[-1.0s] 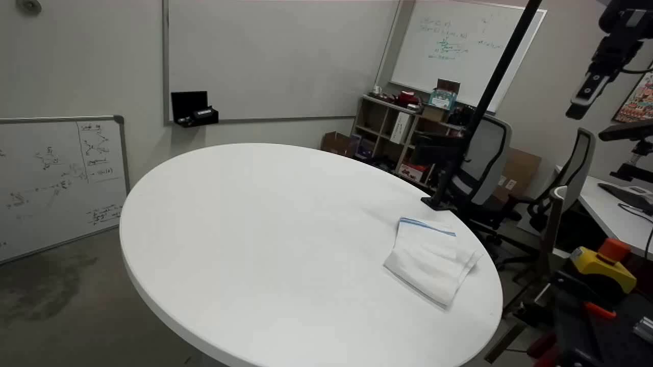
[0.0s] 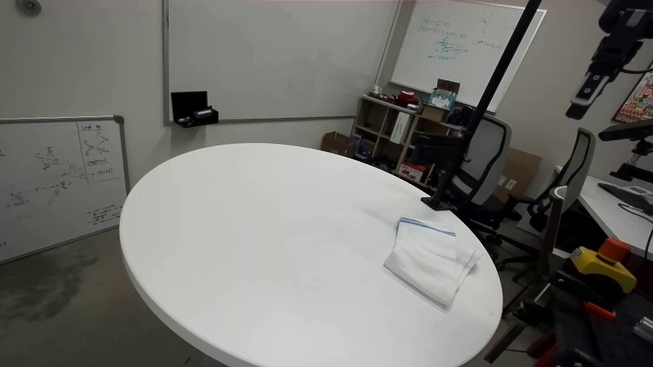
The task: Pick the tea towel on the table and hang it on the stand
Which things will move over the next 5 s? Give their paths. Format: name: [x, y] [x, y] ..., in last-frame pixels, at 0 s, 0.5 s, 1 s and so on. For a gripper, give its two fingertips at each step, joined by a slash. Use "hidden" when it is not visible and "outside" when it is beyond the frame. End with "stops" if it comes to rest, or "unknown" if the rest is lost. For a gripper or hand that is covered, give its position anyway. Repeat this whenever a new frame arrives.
gripper: [571, 118]/[576, 106] [565, 117]/[561, 104] [538, 135]/[512, 125] [535, 175]/[500, 172] [510, 204]/[476, 202] [479, 212]/[448, 209] [468, 225]/[435, 221] [472, 228]/[438, 224] [472, 232]/[438, 229] [471, 237]/[438, 234] [461, 238]/[436, 236]

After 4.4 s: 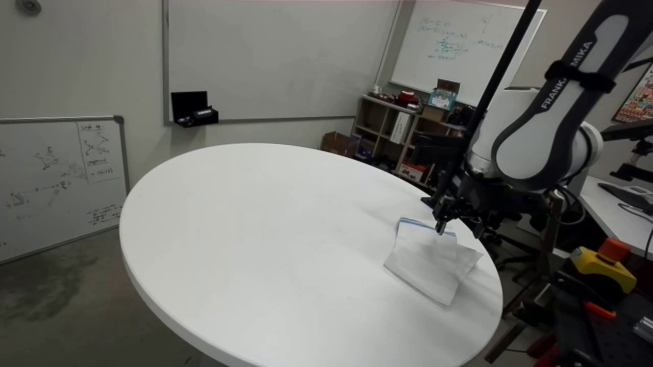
white tea towel with blue stripes: [430, 260] [430, 260] [430, 260] [429, 258] [426, 243] [436, 223] [443, 183] [442, 142] [440, 104] [435, 113] [428, 137]
gripper: [472, 236]/[439, 234] [464, 237]/[436, 235] [449, 239]/[441, 238] [442, 235]/[442, 235] [435, 192]/[435, 192] [454, 160]/[453, 159] [464, 102]/[464, 102] [473, 38]/[473, 38] outside [472, 20]/[472, 20] [445, 58]/[445, 58]

